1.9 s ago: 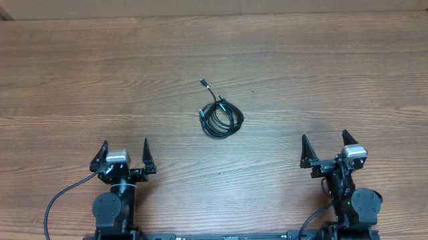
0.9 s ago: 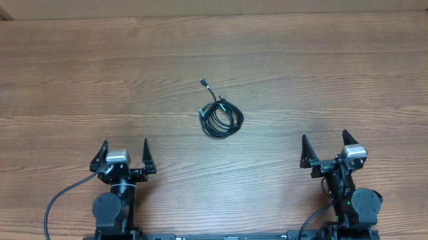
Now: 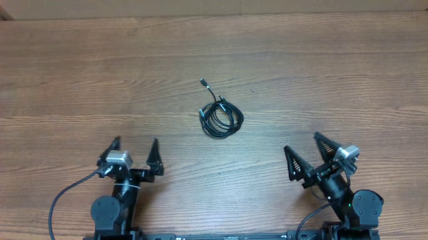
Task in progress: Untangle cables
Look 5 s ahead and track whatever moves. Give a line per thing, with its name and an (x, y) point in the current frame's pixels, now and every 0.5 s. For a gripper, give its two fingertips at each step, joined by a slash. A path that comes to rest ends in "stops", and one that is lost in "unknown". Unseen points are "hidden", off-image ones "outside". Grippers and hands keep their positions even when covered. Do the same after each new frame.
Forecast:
black cable with silver plugs: (221, 118) (221, 118) (221, 118) (221, 118) (221, 118) (221, 118) (221, 118) (221, 118) (222, 116) (225, 110) (233, 97)
thin black cable bundle with white tag: (221, 117) (221, 117) (221, 117) (221, 117) (221, 117) (221, 117) (221, 117) (221, 117) (221, 117) (224, 115) (232, 111)
robot's left gripper: (122, 137)/(156, 138) (128, 131)/(166, 151) (128, 99)/(165, 108) (180, 100)/(204, 92) (193, 110)/(219, 95) (205, 118)/(219, 108) (212, 119)/(223, 111) (216, 119)/(225, 112) (218, 114)/(218, 114) (233, 59)/(233, 59) (234, 29)/(234, 29)
robot's right gripper: (287, 147)/(312, 134) (288, 159)/(312, 136) (303, 132)/(337, 128) (267, 114)/(289, 125) (253, 117)/(276, 127) (253, 116)/(277, 128) (253, 116)/(277, 127) (253, 116)/(277, 127) (254, 117)/(278, 129) (254, 118)/(278, 131) (254, 120)/(279, 133)

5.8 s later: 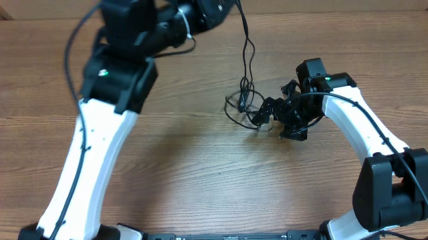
black cable with silver plugs: (245, 77) (237, 72) (229, 67) (238, 65) (243, 105) (233, 110) (222, 109) (213, 101) (204, 90) (199, 78) (206, 93)
thin black cable bundle with white tag: (245, 105) (233, 94) (221, 84) (233, 84) (238, 138) (227, 141) (220, 139) (216, 140) (210, 136) (209, 119) (222, 99)
robot's left gripper: outside outside outside outside outside outside outside outside outside (118, 67)/(119, 66) (120, 91)/(137, 72)
robot's right gripper: (254, 122)/(279, 135) (254, 121)/(279, 133) (254, 121)/(279, 133) (256, 123)/(282, 135) (247, 110)/(269, 120) (234, 120)/(258, 127) (214, 139)/(239, 144) (206, 150)/(224, 150) (218, 155)/(218, 155) (217, 113)/(217, 113) (220, 82)/(221, 82)

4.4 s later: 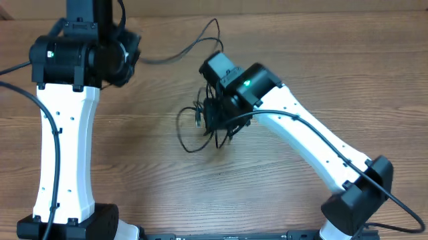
black cable with silver plugs: (197, 77) (211, 83) (189, 132) (190, 131) (191, 131) (192, 111) (193, 61) (183, 57) (182, 119) (202, 130) (228, 137)
thin black cable bundle with white tag: (206, 124) (222, 97) (221, 108) (223, 107) (225, 105) (225, 100) (224, 85) (225, 79) stops
robot's left gripper: (129, 57)/(129, 56) (119, 85)/(125, 77) (131, 94)/(153, 74) (164, 119)/(193, 109) (184, 129)/(197, 124) (189, 132)/(189, 132) (191, 29)/(191, 29) outside (146, 79)/(147, 79) (193, 98)/(197, 96) (205, 108)/(216, 106)
robot's right gripper: (215, 125)/(215, 125) (227, 84)/(227, 84) (220, 87)/(220, 86) (258, 68)/(299, 74) (314, 55)/(353, 72) stops

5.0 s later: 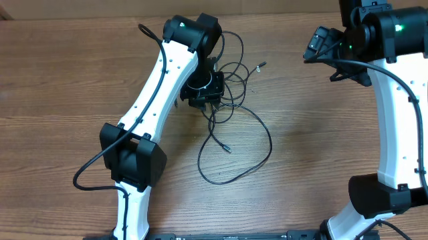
black cable with silver plugs: (228, 137) (227, 135) (226, 133) (226, 133) (224, 133) (223, 128) (222, 121) (215, 120) (209, 105) (199, 94) (191, 96)
robot's left gripper: (206, 108)/(216, 106) (170, 96)/(208, 90) (144, 132)/(182, 126) (182, 139)/(207, 140) (187, 149)/(202, 150) (188, 152)/(188, 152) (190, 63)/(190, 62) (187, 65)/(188, 64) (155, 45)/(155, 44) (162, 44)/(162, 43) (143, 40)/(143, 40)
robot's right gripper: (313, 55)/(352, 72) (313, 55)/(352, 72) (313, 55)/(352, 72) (313, 55)/(352, 72) (313, 55)/(352, 72) (313, 55)/(352, 72) (313, 55)/(352, 72) (306, 44)/(342, 63) (232, 75)/(264, 71) (183, 96)/(204, 73) (191, 87)/(191, 87)

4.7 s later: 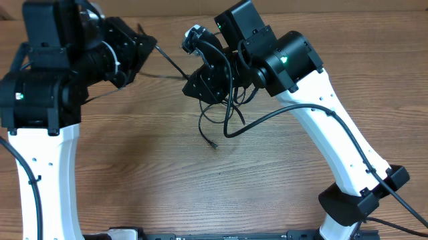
black cable with silver plugs: (195, 92) (187, 99) (189, 117) (187, 120) (186, 120) (185, 121) (184, 117) (183, 99) (181, 43) (164, 31) (130, 32)
robot's left gripper: (151, 41)/(151, 40) (143, 40)/(143, 40) (131, 72)/(142, 50) (153, 83)/(165, 57) (159, 80)/(167, 61) (159, 77)/(165, 63) (162, 73)/(164, 68) (162, 38)/(162, 38) outside outside outside
robot's right gripper: (188, 91)/(196, 82) (186, 92)/(186, 92) (171, 94)/(171, 94) (173, 87)/(173, 87) (170, 86)/(170, 86) (166, 90)/(166, 90) (166, 91)/(166, 91) (178, 88)/(204, 81) (263, 57)/(299, 60) (278, 52)/(314, 57) (278, 52)/(314, 57)

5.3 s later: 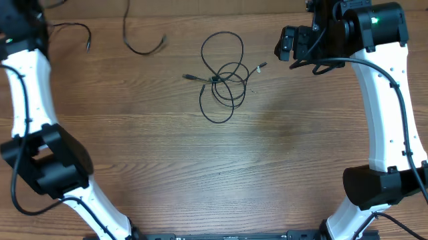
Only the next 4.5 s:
black cable with silver plugs: (107, 28) (76, 45) (76, 45) (76, 45) (73, 42) (66, 33) (54, 36) (55, 48) stops
robot's left gripper: (26, 14)/(25, 11) outside/(3, 56) (23, 88)/(37, 66) (19, 96)/(43, 84) (33, 86)/(38, 84) (18, 59)/(18, 59) (26, 44)/(44, 43) (36, 44)/(54, 41) (118, 54)/(128, 39) (186, 89)/(216, 83)

